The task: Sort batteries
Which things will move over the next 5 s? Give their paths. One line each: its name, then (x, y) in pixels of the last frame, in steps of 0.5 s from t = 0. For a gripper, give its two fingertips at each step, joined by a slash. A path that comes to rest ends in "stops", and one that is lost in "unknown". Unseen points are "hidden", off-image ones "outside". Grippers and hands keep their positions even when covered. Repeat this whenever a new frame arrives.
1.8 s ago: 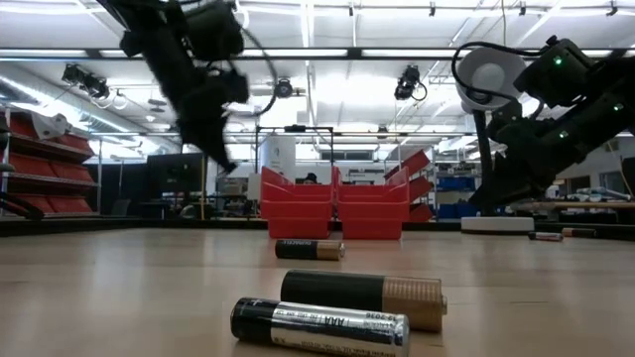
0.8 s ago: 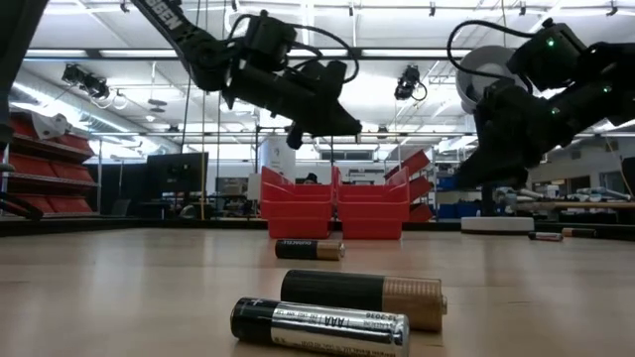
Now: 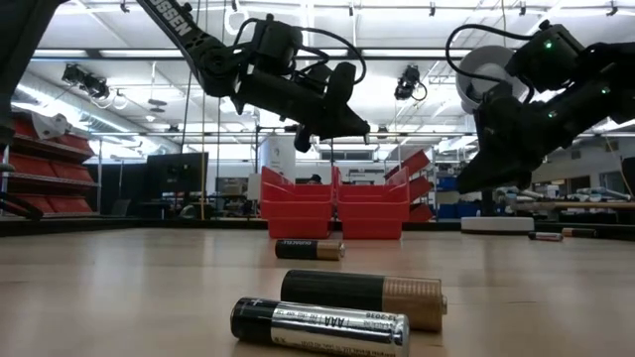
small silver and black battery: (366, 137) (354, 160) hidden hidden hidden hidden hidden hidden hidden hidden hidden
small silver and black battery: (546, 236) (546, 236) (546, 236) (546, 236) (546, 236) (546, 236) (551, 236) (542, 227) (472, 179) (394, 139) (383, 154)
robot's left gripper: (367, 131)/(368, 129) (355, 154)/(357, 153) (349, 164)/(352, 163) (351, 151)/(363, 141) (332, 99)/(338, 93) (307, 129)/(309, 125) (294, 148)/(297, 145) (296, 141)/(299, 138) stops
robot's right gripper: (456, 183)/(458, 189) (453, 176)/(456, 184) (446, 169)/(451, 176) (435, 147)/(439, 154) (496, 178)/(502, 179) (540, 217)/(548, 216) (550, 245)/(555, 242) (538, 237)/(539, 237) (462, 163)/(462, 164) (381, 142)/(382, 143) (372, 140)/(379, 143)

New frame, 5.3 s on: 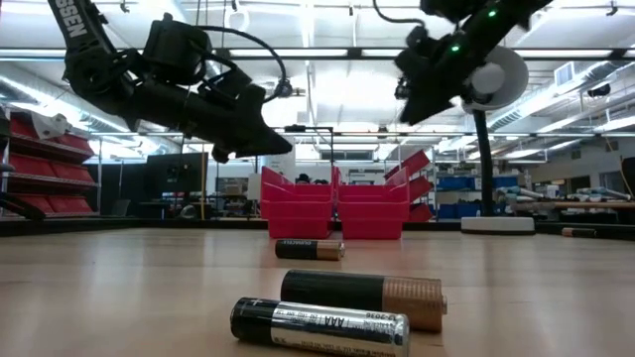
robot's right gripper: (401, 122)/(408, 124) (470, 143)/(478, 142) (529, 176)/(538, 173) (597, 226)/(608, 221) (605, 235)/(618, 230) (555, 240)/(566, 238) (489, 221)/(497, 226) (492, 221)/(501, 227) (530, 236)/(538, 236) (560, 218)/(563, 216) (577, 222)/(577, 222)

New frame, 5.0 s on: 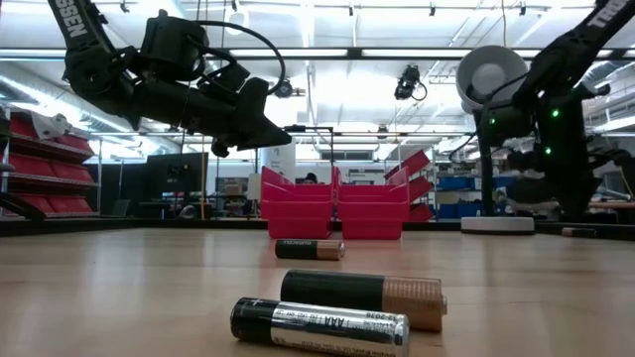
black and copper battery: (579, 233) (583, 234) (598, 236) (627, 237) (633, 238) (631, 238) (617, 236) (618, 236) (602, 232) (562, 222) (517, 209)
robot's left gripper: (290, 141)/(292, 140) (290, 141)/(292, 140) (289, 144)/(291, 143) (290, 141)/(291, 141) (288, 134)/(290, 134) stops
robot's right gripper: (577, 222)/(577, 222) (572, 242)/(574, 241) (551, 209)/(554, 208) (593, 211)/(616, 207) (627, 233)/outside outside (581, 236)/(593, 231) (613, 228)/(616, 222) (631, 246)/(628, 241) (594, 238)/(594, 236) (480, 193)/(481, 193)

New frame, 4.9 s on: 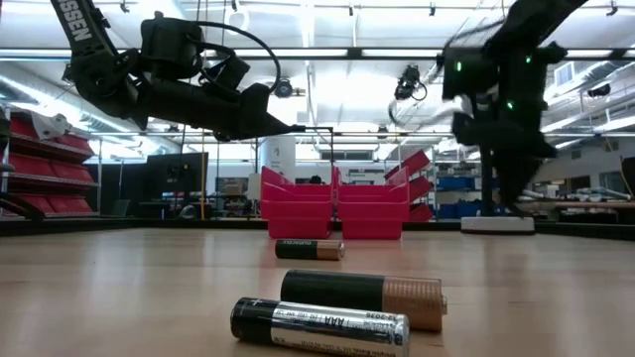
red plastic bin: (298, 206) (298, 206) (298, 206) (299, 206) (284, 201) (276, 198) (276, 198) (276, 198) (277, 197) (279, 193) (297, 204)
red plastic bin: (372, 206) (372, 206) (372, 206) (372, 206) (380, 206) stops
robot's left gripper: (289, 130)/(291, 130) (289, 130)/(291, 130) (289, 129)/(291, 129) (290, 148)/(291, 148) (280, 173)/(280, 172) (270, 174)/(269, 173) (265, 169)/(266, 167) (257, 163)/(257, 162) (259, 164)/(260, 163) (267, 155)/(268, 154) (297, 111)/(298, 110)
robot's right gripper: (506, 206)/(508, 206) (405, 122)/(407, 123) (316, 128)/(318, 129) (308, 146)/(319, 152) (314, 90)/(325, 102) (333, 62)/(346, 77) (348, 79)/(361, 88) (341, 113)/(354, 118) (332, 172)/(335, 173) (323, 202)/(323, 202) (332, 168)/(332, 168)

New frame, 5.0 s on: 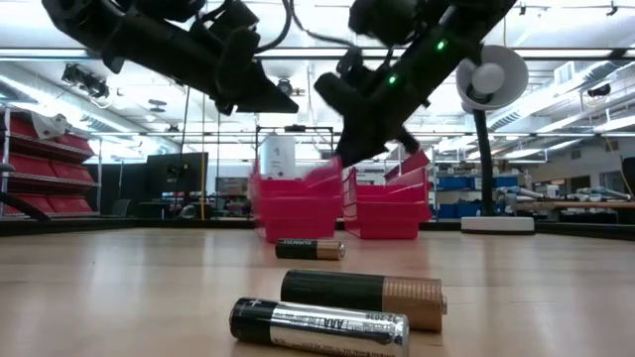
red plastic bin: (385, 206) (385, 206) (385, 206) (384, 206) (372, 206) (369, 206) stops
robot's left gripper: (297, 111)/(298, 110) (260, 123)/(262, 123) (207, 167)/(208, 167) (241, 198)/(244, 198) (260, 186)/(262, 186) (227, 193)/(229, 193) (215, 181)/(215, 181) (242, 190)/(242, 190) (255, 204)/(255, 204) (224, 229)/(225, 229) (226, 190)/(227, 190)
robot's right gripper: (332, 168)/(332, 168) (400, 139)/(400, 139) (437, 171)/(437, 171) (425, 212)/(425, 212) (398, 209)/(398, 209) (409, 205)/(409, 205) (423, 160)/(423, 160) (434, 168)/(434, 168) (421, 177)/(421, 177) (360, 180)/(360, 180) (300, 207)/(300, 207)

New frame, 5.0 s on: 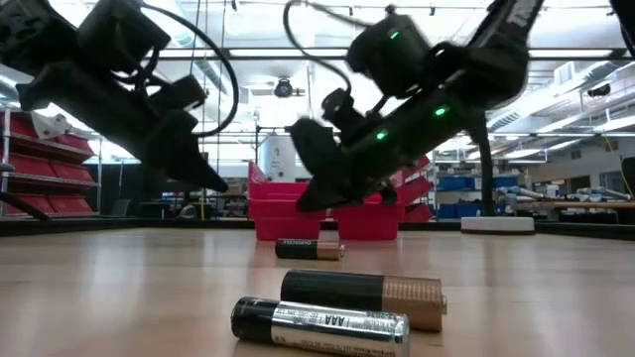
red plastic bin: (288, 206) (292, 206) (292, 206) (292, 206) (292, 206) (288, 206) (275, 206) stops
red plastic bin: (367, 206) (379, 206) (379, 206) (375, 206) (371, 206) (365, 206) (351, 206) stops
black and copper battery: (310, 250) (310, 250) (310, 250) (310, 250) (310, 250) (310, 250) (310, 250) (314, 250) (334, 249) (356, 249) (381, 248)
small silver and black battery: hidden hidden hidden hidden hidden hidden hidden hidden hidden (388, 243) (427, 242)
robot's left gripper: (226, 190)/(227, 190) (227, 187)/(227, 187) (227, 191)/(227, 191) (213, 240)/(213, 240) (219, 245)/(219, 245) (233, 224)/(233, 224) (247, 199)/(246, 199) (273, 193)/(269, 190) (310, 253)/(300, 255) (322, 230)/(317, 229) (372, 192)/(368, 198)
robot's right gripper: (300, 207)/(300, 207) (290, 157)/(290, 158) (381, 134)/(381, 134) (404, 184)/(404, 184) (370, 190)/(370, 190) (386, 204)/(386, 204) (375, 194)/(375, 194) (389, 108)/(389, 108) (426, 99)/(426, 99) (439, 81)/(439, 81) (482, 117)/(482, 117)

